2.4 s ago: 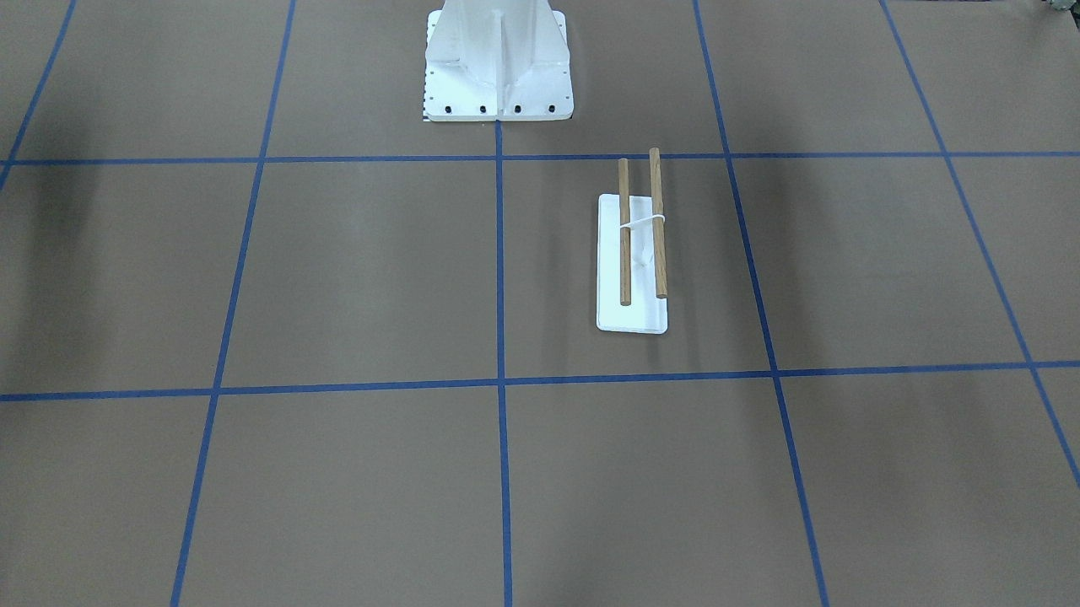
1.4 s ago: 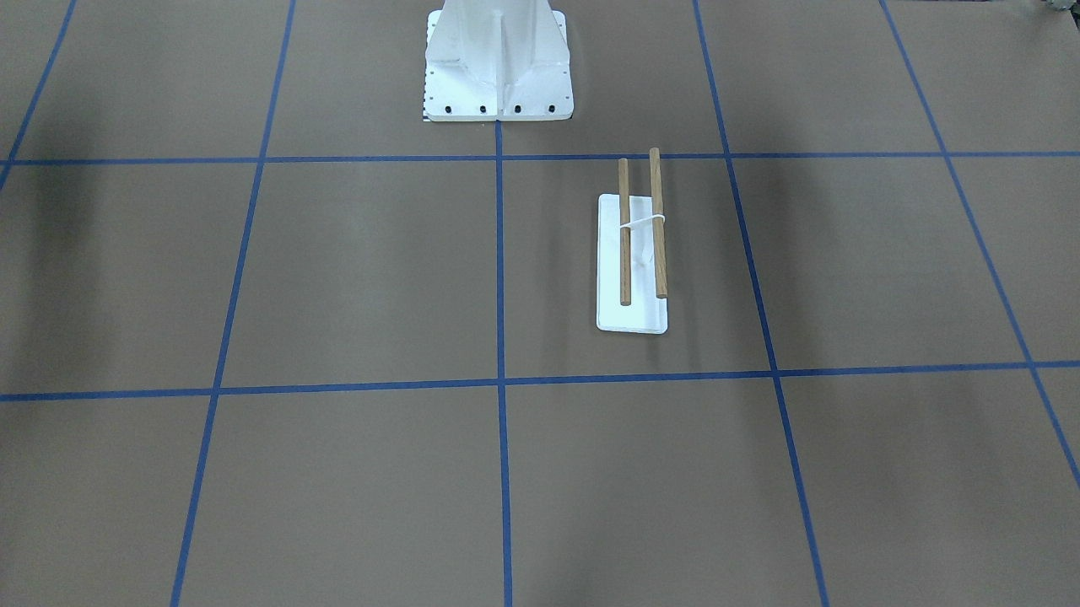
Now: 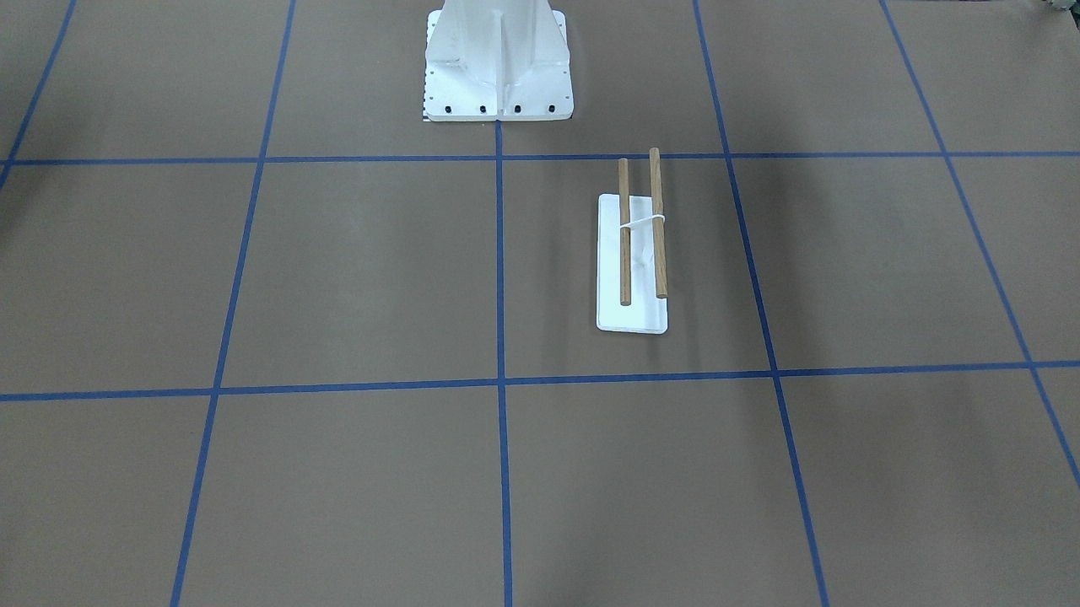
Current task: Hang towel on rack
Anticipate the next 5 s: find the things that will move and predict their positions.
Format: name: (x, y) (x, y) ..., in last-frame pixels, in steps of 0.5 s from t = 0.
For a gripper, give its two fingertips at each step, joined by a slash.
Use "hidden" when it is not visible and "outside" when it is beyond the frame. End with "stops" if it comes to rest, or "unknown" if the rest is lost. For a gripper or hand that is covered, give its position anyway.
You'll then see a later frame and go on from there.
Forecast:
robot's left gripper: outside outside outside outside outside outside outside outside outside outside (1059, 297)/(1011, 305)

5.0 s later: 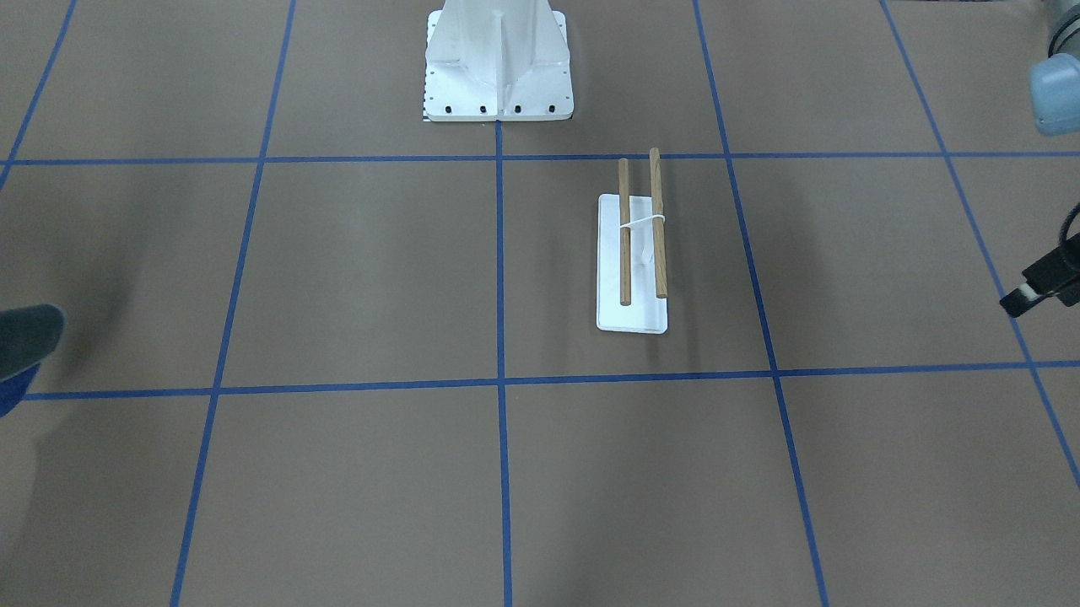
grey and blue towel: (8, 351) (189, 353) (325, 352) (375, 348) (424, 343) (454, 323) (464, 316) (469, 313) (471, 302) (508, 324) (547, 347)
robot's left gripper: (1059, 297)/(1011, 305) (902, 323)/(860, 337) (767, 304)/(739, 329) (652, 278)/(647, 319) (575, 268)/(583, 311) (558, 273)/(569, 319) (554, 277)/(568, 323) (545, 269)/(558, 314) (539, 278)/(548, 311) (543, 291)/(544, 292) (567, 303)/(567, 304)
robot's right gripper: outside (107, 353)/(106, 352) (300, 313)/(299, 312) (367, 298)/(366, 297) (406, 296)/(405, 295) (436, 277)/(435, 276) (448, 266)/(447, 265) (454, 263)/(453, 262) (457, 249)/(456, 248) (431, 250)/(423, 242) (361, 225)/(319, 194)

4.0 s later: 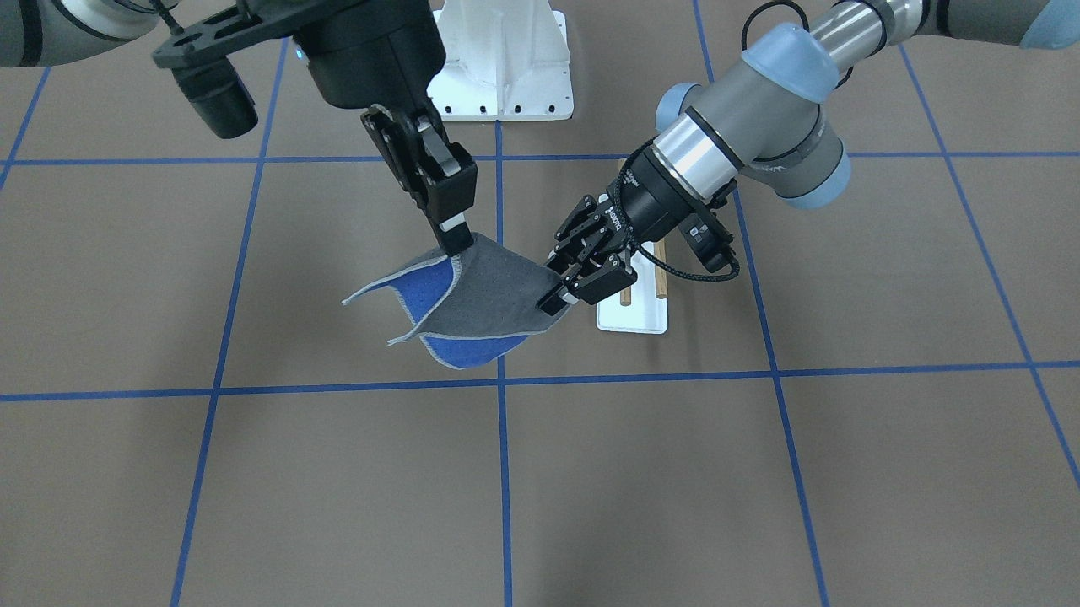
grey and blue towel: (471, 302) (510, 325) (549, 348) (588, 371) (588, 330) (523, 226) (560, 193) (611, 189) (635, 188) (651, 191) (668, 194)
robot's left gripper: (539, 279)/(547, 310) (544, 291)/(544, 292) (570, 305)/(570, 305) (598, 317)/(597, 316) (602, 287)/(600, 286) (522, 189)/(521, 188) (557, 145)/(556, 144) (627, 164)/(626, 163) (664, 166)/(663, 165) (712, 187)/(711, 186) (723, 210)/(721, 209)
robot's right gripper: (457, 249)/(456, 248) (428, 251)/(418, 240) (359, 225)/(317, 193) (338, 226)/(288, 197) (272, 245)/(210, 223) (226, 264)/(166, 240) (204, 272)/(145, 247) (199, 275)/(140, 249) stops

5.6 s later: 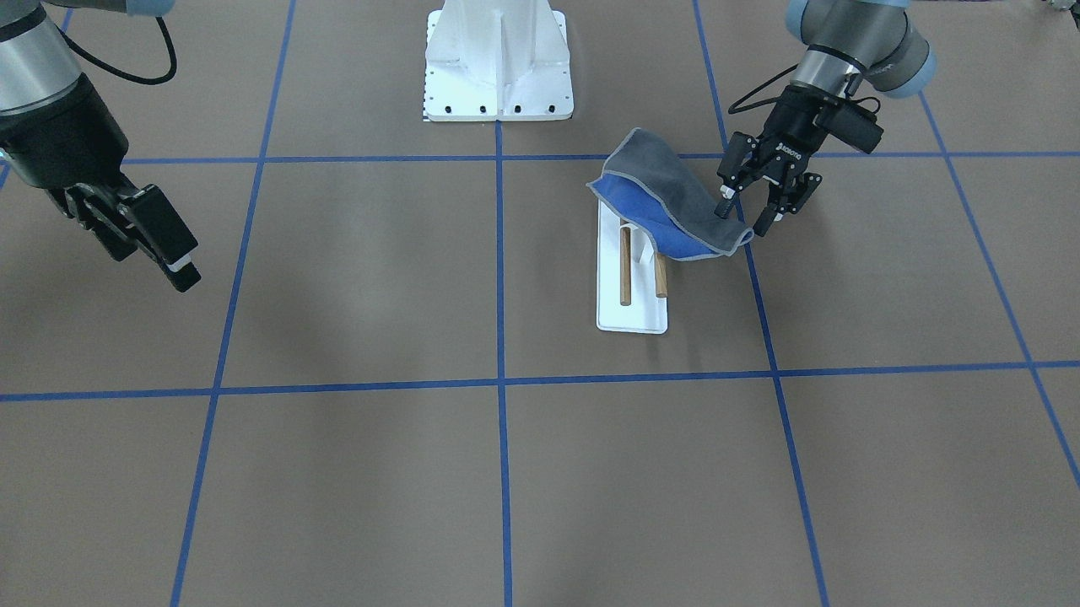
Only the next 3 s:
robot's left gripper: (747, 233)/(720, 220) (770, 239)/(724, 218) (815, 250)/(768, 230) (981, 276)/(923, 264) outside/(1078, 270) outside outside
robot's right gripper: (191, 285)/(132, 257) (187, 288)/(127, 260) (159, 290)/(96, 264) (55, 290)/outside outside outside outside

